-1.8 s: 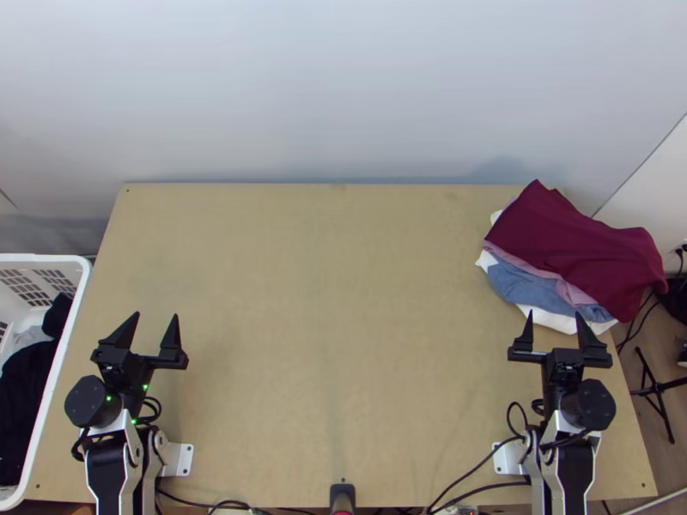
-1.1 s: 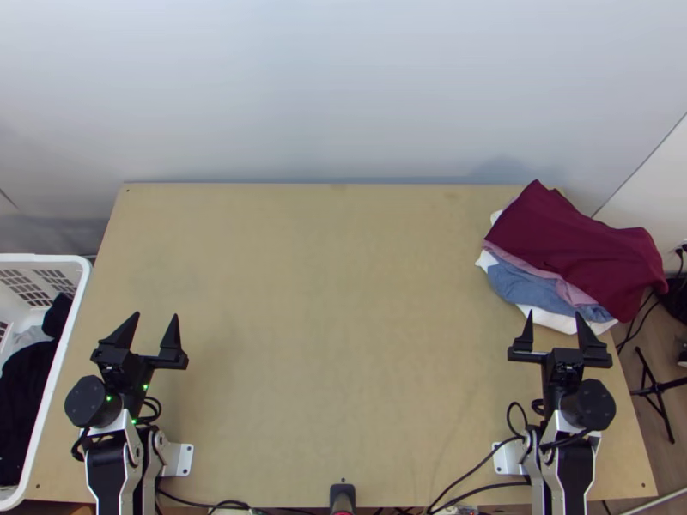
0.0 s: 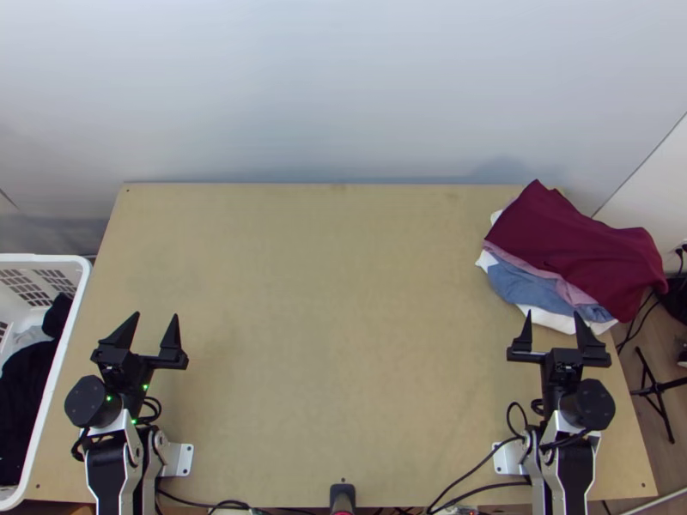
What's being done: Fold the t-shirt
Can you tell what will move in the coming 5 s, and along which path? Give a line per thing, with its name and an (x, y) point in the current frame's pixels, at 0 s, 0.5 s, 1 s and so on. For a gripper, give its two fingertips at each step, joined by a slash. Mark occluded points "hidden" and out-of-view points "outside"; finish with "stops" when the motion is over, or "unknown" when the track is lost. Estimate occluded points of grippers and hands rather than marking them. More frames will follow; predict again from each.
robot's left gripper: (147, 316)/(185, 319) (147, 316)/(185, 319) (160, 316)/(197, 322) (166, 315)/(202, 324) (156, 301)/(195, 311) (70, 289)/(120, 290) outside/(33, 355) outside outside/(5, 387) outside/(24, 390) (12, 397)/(20, 395)
robot's right gripper: (526, 310)/(575, 311) (522, 310)/(570, 310) (521, 310)/(570, 310) (519, 310)/(564, 309) (527, 303)/(579, 301) (545, 288)/(600, 283) (527, 284)/(580, 274) (526, 278)/(578, 270) (521, 268)/(572, 261) (519, 259)/(570, 252) (518, 255)/(569, 248)

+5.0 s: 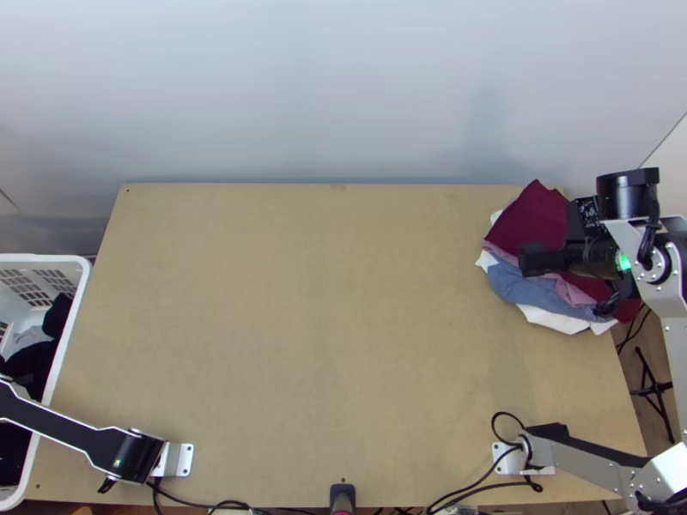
black printed t-shirt: (17, 399) (17, 399) (26, 352) (34, 306) (145, 311) (193, 341) (199, 347) (204, 352) stops
robot's left gripper: (12, 397)/(20, 395) (5, 388)/(5, 388) outside (0, 233)/(0, 233) (167, 252)/(167, 252) (297, 304)/(297, 304) (336, 308)/(366, 328) (221, 291)/(252, 302) (155, 336)/(188, 353) (156, 347)/(185, 362) (173, 349)/(179, 352)
robot's right gripper: (518, 255)/(569, 248) (518, 255)/(568, 248) (515, 255)/(566, 248) (520, 284)/(570, 278) (535, 336)/(585, 335) (537, 370)/(588, 372) (538, 369)/(588, 372) (518, 364)/(565, 360) (491, 348)/(533, 333) (483, 339)/(524, 321) (485, 341)/(526, 323)

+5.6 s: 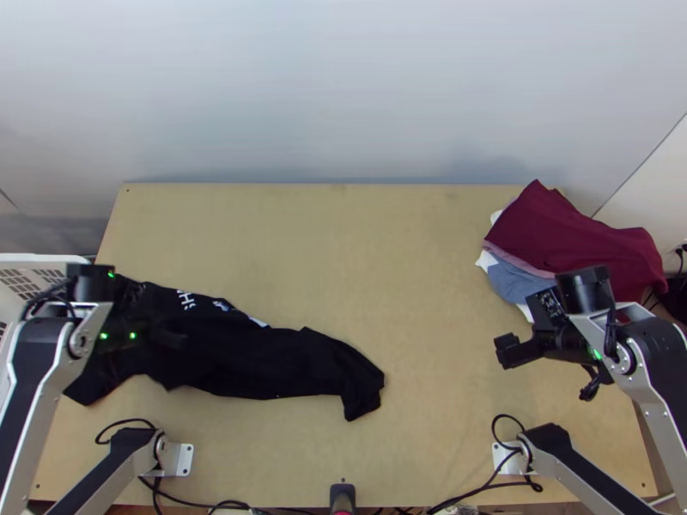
black printed t-shirt: (206, 348) (237, 354) (308, 371) (321, 351) (316, 340) stops
robot's left gripper: (173, 325)/(173, 325) (272, 297)/(272, 297) (443, 333)/(443, 333) (431, 237)/(431, 237) (345, 203)/(374, 218) (319, 209)/(353, 228) (238, 225)/(274, 242) (206, 246)/(243, 259) (193, 254)/(231, 266) stops
robot's right gripper: (491, 344)/(533, 327) (507, 358)/(552, 347) (530, 365)/(578, 368) (538, 363)/(586, 370) (528, 356)/(576, 361) (502, 335)/(546, 330) (428, 279)/(461, 268) (378, 259)/(400, 252) (360, 262)/(381, 256) (355, 272)/(370, 267) (362, 256)/(362, 256)

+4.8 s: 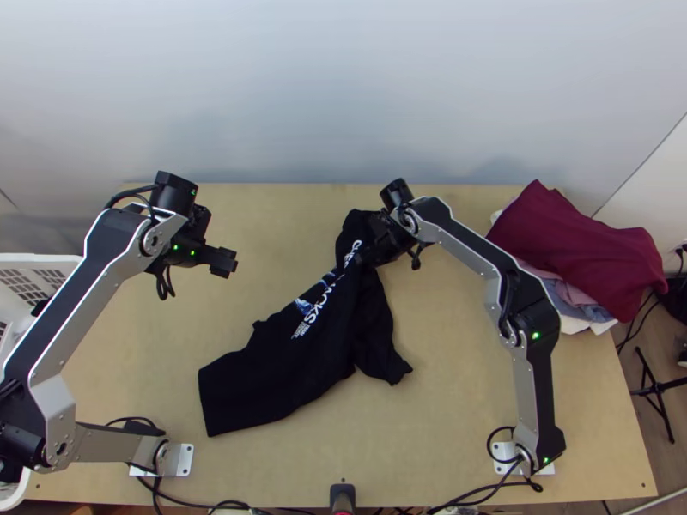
black printed t-shirt: (316, 339) (320, 319) (353, 270) (402, 241) (416, 264) (429, 286) (414, 276) (392, 257) (360, 257) (376, 334) (381, 354)
robot's left gripper: (191, 252)/(228, 264) (194, 252)/(230, 265) (210, 263)/(244, 279) (254, 263)/(284, 280) (319, 241)/(346, 260) (355, 259)/(373, 275) (357, 265)/(357, 265) (309, 216)/(309, 216) (232, 191)/(232, 191) (322, 329)/(344, 363) (358, 274)/(377, 307)
robot's right gripper: (360, 269)/(363, 268) (348, 224)/(348, 224) (393, 149)/(394, 148) (480, 194)/(481, 194) (522, 274)/(523, 274) (524, 292)/(524, 292) (518, 289)/(519, 288) (497, 267)/(498, 267) (481, 235)/(482, 234) (499, 272)/(499, 272) (509, 295)/(510, 294)

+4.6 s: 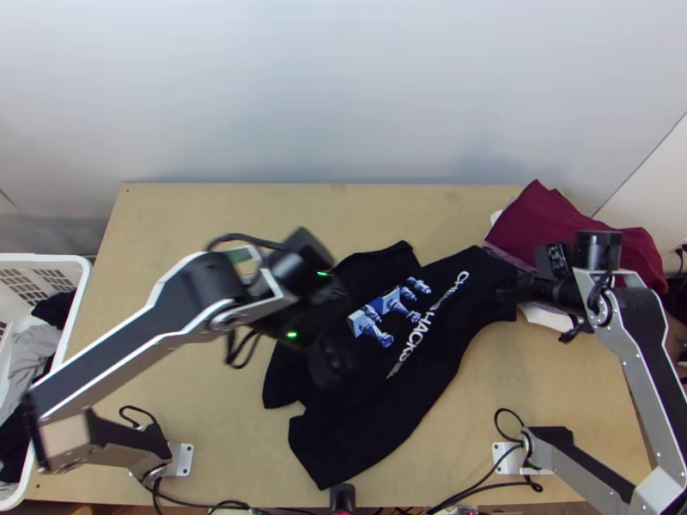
black printed t-shirt: (381, 352) (381, 354) (380, 356) (380, 357) (380, 357) (371, 356) (368, 369) (365, 383) stops
robot's left gripper: (334, 332)/(356, 371) (363, 263)/(379, 294) (374, 248)/(390, 274) (369, 264)/(380, 280) (367, 275)/(369, 277) (323, 271)/(324, 272) (264, 330)/(264, 331) (277, 401)/(285, 432) (293, 341)/(306, 376) (301, 344)/(310, 377) (307, 355)/(307, 357)
robot's right gripper: (505, 276)/(506, 276) (508, 298)/(509, 298) (503, 310)/(504, 310) (503, 314)/(504, 313) (502, 313)/(503, 313) (496, 315)/(497, 315) (488, 325)/(488, 325) (483, 345)/(484, 344) stops

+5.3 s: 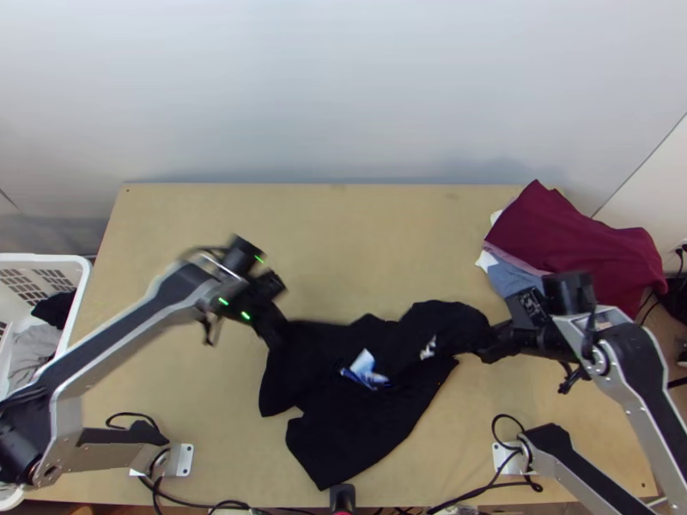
black printed t-shirt: (363, 383) (343, 318) (319, 253) (332, 303) (340, 308) (338, 362) (321, 374) (333, 336) (334, 328) (335, 320) (335, 333)
robot's left gripper: (290, 328)/(290, 328) (190, 206)/(190, 206) (111, 155)/(111, 155) (179, 235)/(179, 235) (108, 225)/(108, 225) (3, 313)/(3, 313) (103, 267)/(103, 267) (177, 232)/(177, 232) (201, 221)/(201, 221) (207, 232)/(207, 232) (207, 261)/(207, 261)
robot's right gripper: (482, 332)/(483, 332) (488, 253)/(489, 253) (504, 222)/(506, 221) (481, 296)/(482, 296) (540, 272)/(541, 271) (646, 301)/(647, 300) (533, 259)/(533, 258) (484, 229)/(484, 229) (454, 210)/(454, 210) (443, 222)/(444, 222) (457, 250)/(457, 250)

